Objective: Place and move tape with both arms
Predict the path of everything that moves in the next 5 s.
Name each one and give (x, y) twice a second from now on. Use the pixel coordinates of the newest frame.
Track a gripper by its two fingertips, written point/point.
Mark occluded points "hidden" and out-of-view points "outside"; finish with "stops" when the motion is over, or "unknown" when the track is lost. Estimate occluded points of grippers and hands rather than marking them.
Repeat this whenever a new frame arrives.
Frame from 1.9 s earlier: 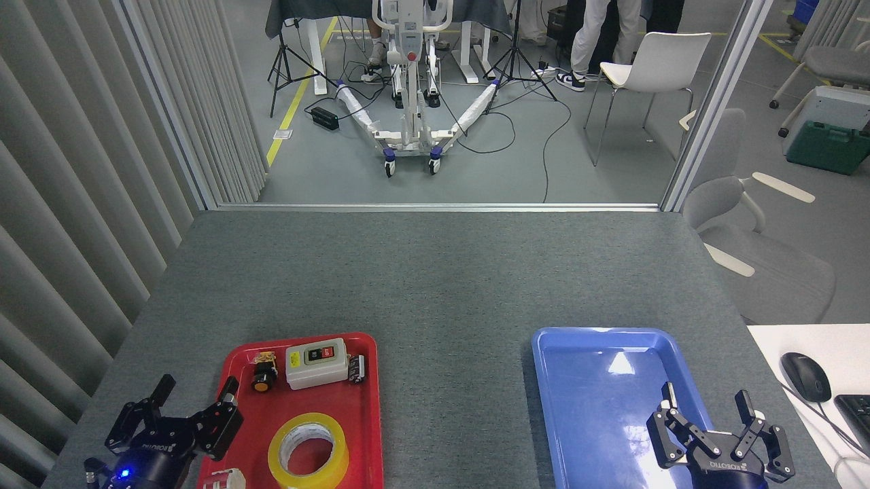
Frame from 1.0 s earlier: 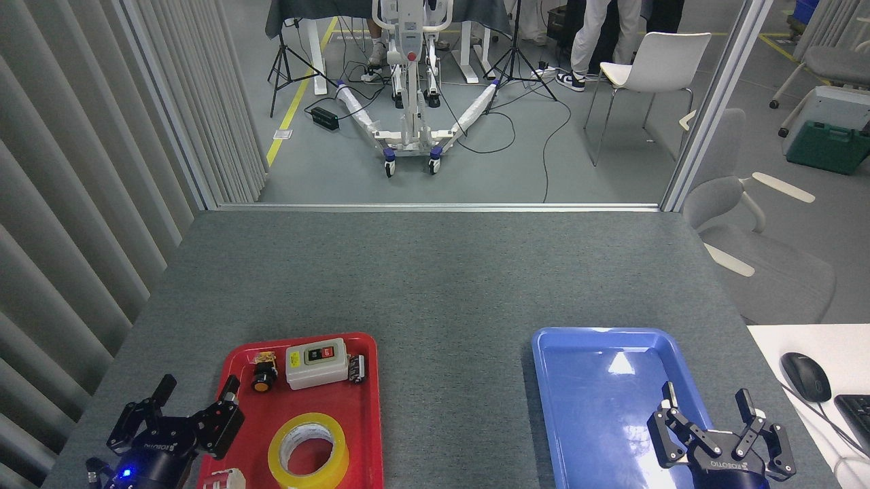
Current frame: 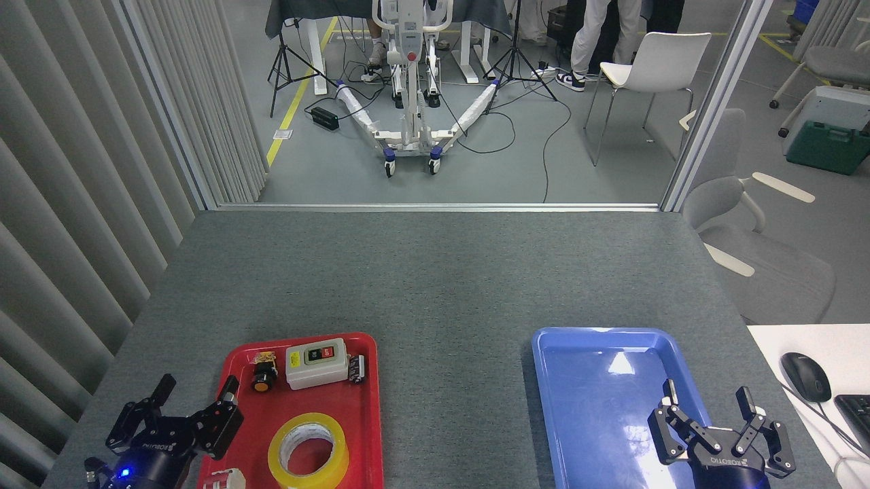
robot's left gripper: (172, 373)/(231, 374) (166, 369)/(223, 368) (171, 357)/(226, 358) (175, 355)/(230, 357) (224, 306)/(271, 325) (242, 341)/(282, 370) (245, 378)/(279, 415) (267, 396)/(299, 433) (269, 409)/(302, 444) (269, 422)/(296, 447) (270, 438)/(290, 455)
robot's right gripper: (739, 387)/(670, 381) (739, 387)/(670, 381) (735, 389)/(667, 383) (727, 384)/(660, 378) (711, 390)/(646, 383) (691, 387)/(628, 385) (690, 384)/(628, 382) (694, 381)/(631, 379) stops

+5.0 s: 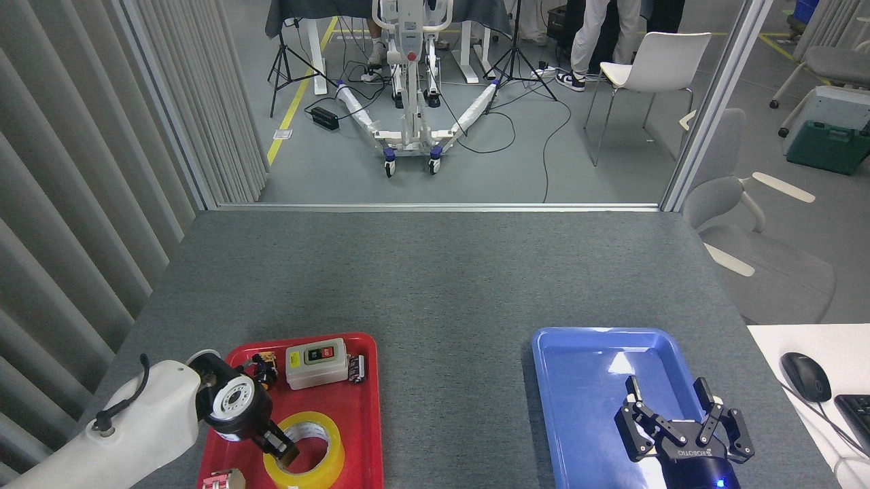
yellow tape roll: (303, 452) (315, 460) (369, 406) (444, 392) (488, 400) (501, 410) (509, 418) (517, 431) (517, 436) (542, 436) (594, 429)
robot's left gripper: (270, 438)/(290, 455) (301, 447)/(301, 447) (368, 383)/(368, 383) (470, 376)/(470, 376) (477, 386)/(477, 386) (499, 400)/(499, 400) (502, 406)/(502, 406) (511, 418)/(511, 418) (511, 419)/(511, 419) (486, 403)/(501, 421) (382, 354)/(394, 361)
robot's right gripper: (695, 378)/(632, 377) (696, 378)/(633, 377) (698, 376)/(634, 375) (698, 377)/(634, 376) (698, 381)/(636, 378) (639, 385)/(590, 413) (619, 425)/(584, 478) (551, 434)/outside (515, 466)/(511, 475) (515, 474)/(515, 474) (578, 452)/(578, 452)

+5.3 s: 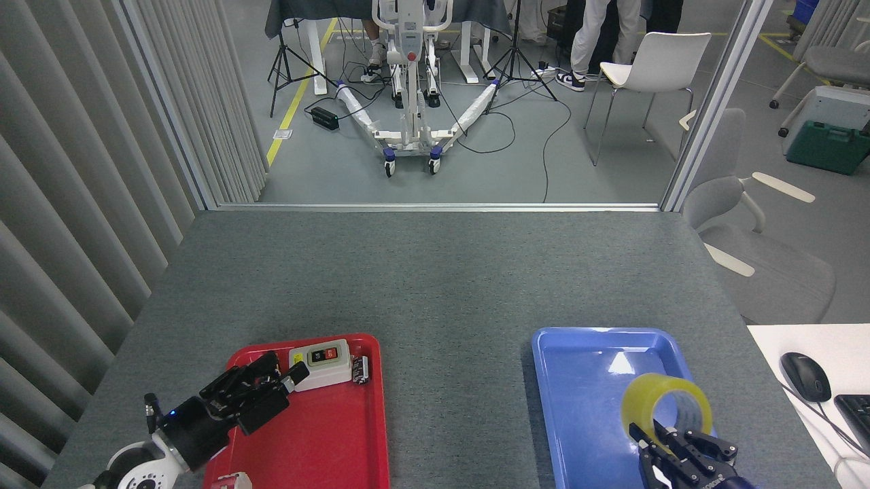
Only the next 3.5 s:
yellow tape roll: (666, 413) (665, 397) (641, 412) (623, 429) (630, 434) stops
robot's left gripper: (275, 355)/(304, 365) (193, 372)/(248, 370) (192, 370)/(250, 369) (197, 372)/(257, 378) (197, 371)/(256, 377) (198, 375)/(257, 381) (199, 381)/(257, 387) (202, 382)/(260, 389)
robot's right gripper: (641, 421)/(641, 421) (638, 399)/(638, 399) (655, 402)/(608, 415) (655, 392)/(605, 406) (699, 366)/(641, 369) (722, 375)/(659, 373) (716, 411)/(652, 408) (705, 410)/(642, 409)

